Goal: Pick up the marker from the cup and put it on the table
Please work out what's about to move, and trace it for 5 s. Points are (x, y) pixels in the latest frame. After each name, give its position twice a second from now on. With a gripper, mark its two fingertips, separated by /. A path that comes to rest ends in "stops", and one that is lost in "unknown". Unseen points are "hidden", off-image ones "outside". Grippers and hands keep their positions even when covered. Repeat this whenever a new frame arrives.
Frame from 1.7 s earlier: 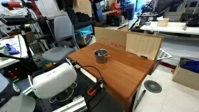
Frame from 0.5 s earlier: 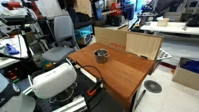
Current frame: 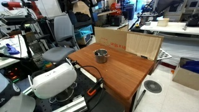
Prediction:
black and white marker: (101, 56) (101, 56) (101, 56) (101, 56) (101, 56) (101, 56) (101, 56) (101, 57) (101, 56) (103, 51) (105, 43)
gripper: (95, 22)/(76, 24) (92, 25)/(76, 25) (92, 31)/(79, 30) (99, 38)/(88, 36) (102, 46)/(92, 43) (104, 52)/(95, 48) (104, 57)/(95, 53) (102, 57)/(98, 55) (101, 56)/(98, 55) (101, 53)/(99, 53) (102, 44)/(100, 43)

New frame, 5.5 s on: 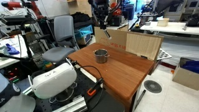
black and white marker: (107, 34) (116, 29) (124, 33) (128, 41) (131, 49) (132, 55) (134, 61) stops
gripper: (105, 29)/(102, 29) (113, 25)/(111, 25) (122, 30)/(120, 30) (128, 39)/(125, 39) (131, 48)/(128, 48) (131, 56)/(129, 56) (134, 63)/(131, 62) (136, 64)/(131, 63) (140, 62)/(128, 59) (139, 61)/(126, 58) (133, 55)/(120, 53)

